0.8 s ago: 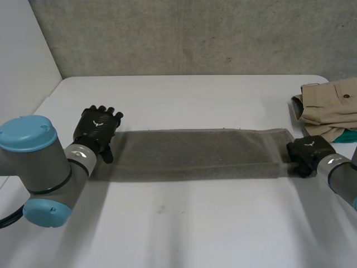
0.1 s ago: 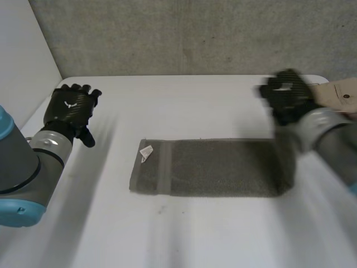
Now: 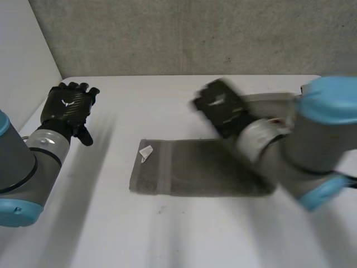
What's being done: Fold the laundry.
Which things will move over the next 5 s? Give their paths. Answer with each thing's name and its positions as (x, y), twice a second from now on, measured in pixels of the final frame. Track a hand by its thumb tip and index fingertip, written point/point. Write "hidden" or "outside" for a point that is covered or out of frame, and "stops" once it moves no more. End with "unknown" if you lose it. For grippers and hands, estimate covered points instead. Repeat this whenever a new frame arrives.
gray towel: (229, 151) (199, 162) (193, 164) (190, 164) (190, 168) (191, 174) (189, 176) (187, 176) (189, 176) (186, 174) (240, 124)
left robot hand: (89, 143)/(96, 91) (140, 148)/(153, 95) (149, 163)/(161, 118) (140, 174)/(152, 132) (138, 163)/(149, 115) (138, 148)/(147, 92) (145, 167)/(156, 115) (154, 195)/(167, 149) (175, 140)/(200, 83) (178, 147)/(211, 92) (180, 147)/(213, 91)
right robot hand: (210, 119)/(196, 106) (228, 163)/(211, 123) (240, 199)/(223, 153) (241, 192)/(228, 159) (220, 192)/(203, 154) (195, 196)/(171, 148) (198, 198)/(179, 151) (209, 199)/(198, 155) (210, 199)/(190, 147) (195, 208)/(177, 163) (247, 140)/(231, 103)

